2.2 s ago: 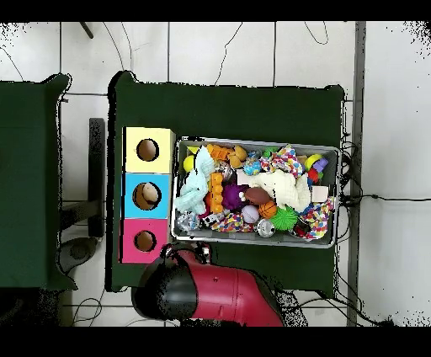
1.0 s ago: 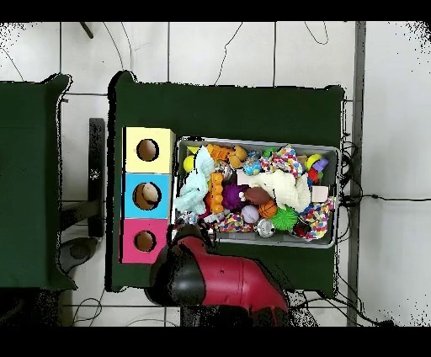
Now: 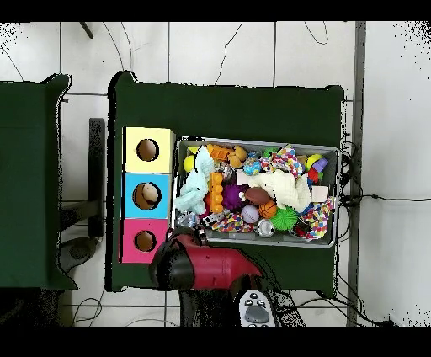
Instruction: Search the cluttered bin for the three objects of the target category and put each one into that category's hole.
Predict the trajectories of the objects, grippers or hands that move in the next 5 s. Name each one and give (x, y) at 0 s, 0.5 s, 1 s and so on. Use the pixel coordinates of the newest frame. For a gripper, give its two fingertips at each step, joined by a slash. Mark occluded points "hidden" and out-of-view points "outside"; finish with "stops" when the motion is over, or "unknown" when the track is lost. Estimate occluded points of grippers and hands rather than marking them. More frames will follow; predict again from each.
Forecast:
gripper: (185, 227)/(198, 225) (187, 220)/(200, 219) (190, 222)/(203, 220) (197, 226)/(209, 224) (202, 229)/(214, 227) (201, 227)/(213, 226) (197, 227)/(210, 226) (194, 228)/(206, 226) (195, 227)/(207, 225) (195, 227)/(208, 223) (198, 222)/(209, 218)

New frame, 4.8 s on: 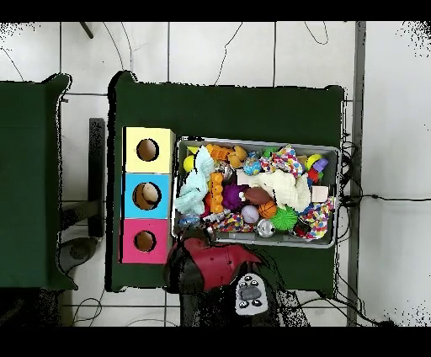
gripper: (197, 225)/(208, 221) (198, 220)/(209, 215) (193, 220)/(203, 214) (191, 217)/(201, 210) (188, 216)/(196, 207) (188, 215)/(196, 206) (192, 213)/(200, 205) (195, 207)/(203, 199) (192, 204)/(201, 196) (192, 206)/(202, 199) (193, 207)/(202, 200)

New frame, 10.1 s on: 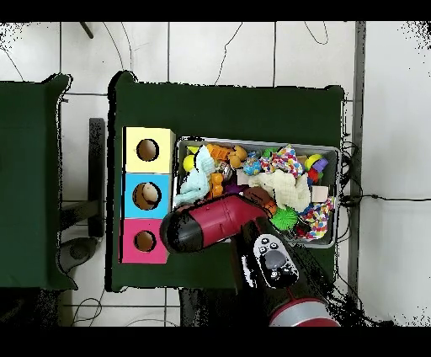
gripper: (188, 211)/(198, 205) (191, 206)/(191, 206) (192, 207)/(192, 207) (192, 207)/(192, 207) (190, 210)/(190, 210) (189, 218)/(193, 215) (188, 224)/(199, 217) (190, 229)/(201, 222) (190, 225)/(201, 219) (193, 228)/(204, 223) (193, 228)/(204, 222)

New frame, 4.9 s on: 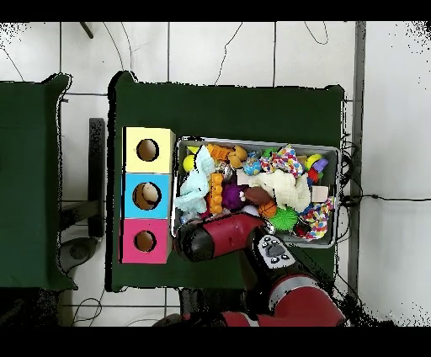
crumpled clear plastic bottle: (189, 220) (189, 219) (188, 218) (187, 217) (186, 216) (186, 216) (186, 215) (187, 214) (187, 214) (188, 209) (188, 205)
gripper: (193, 228)/(204, 222) (193, 228)/(204, 223) (188, 228)/(199, 221) (188, 227)/(199, 221) (191, 227)/(198, 222) (191, 225)/(191, 225) (191, 226)/(191, 226) (187, 225)/(197, 218) (189, 226)/(199, 219) (193, 220)/(202, 213) (192, 213)/(202, 206)

